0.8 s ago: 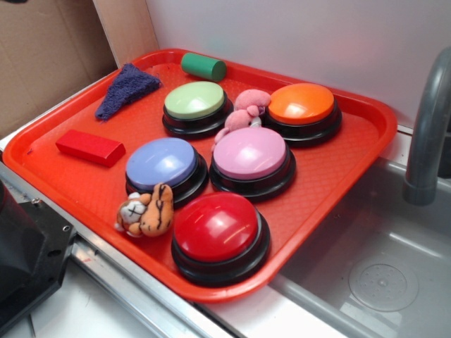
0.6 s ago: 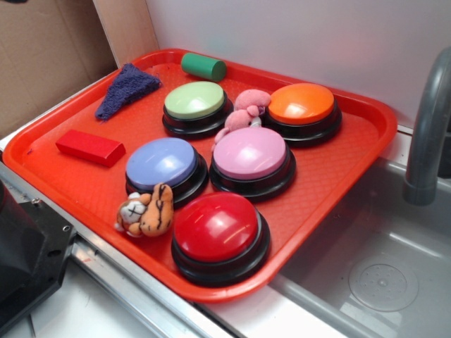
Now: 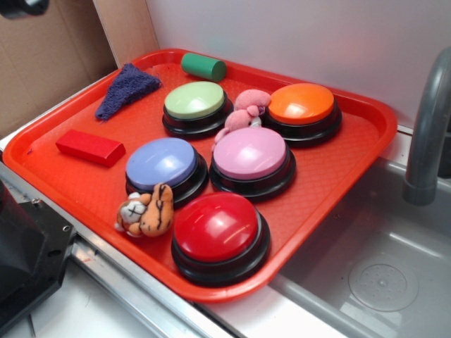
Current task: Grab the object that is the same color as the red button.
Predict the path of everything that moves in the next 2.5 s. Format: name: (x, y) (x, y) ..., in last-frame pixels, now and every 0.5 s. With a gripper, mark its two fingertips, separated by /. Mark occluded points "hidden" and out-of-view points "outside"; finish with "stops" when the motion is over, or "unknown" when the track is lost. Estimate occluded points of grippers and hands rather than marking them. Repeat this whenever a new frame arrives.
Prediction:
red rectangular block: (90, 147) (90, 147) (90, 147) (90, 148) (87, 150) (77, 133)
robot's right gripper: outside/(36, 17) (5, 72)/(64, 51) (37, 118)/(88, 94) (62, 159)/(107, 134) (70, 165)/(108, 142) (67, 151)/(103, 138)

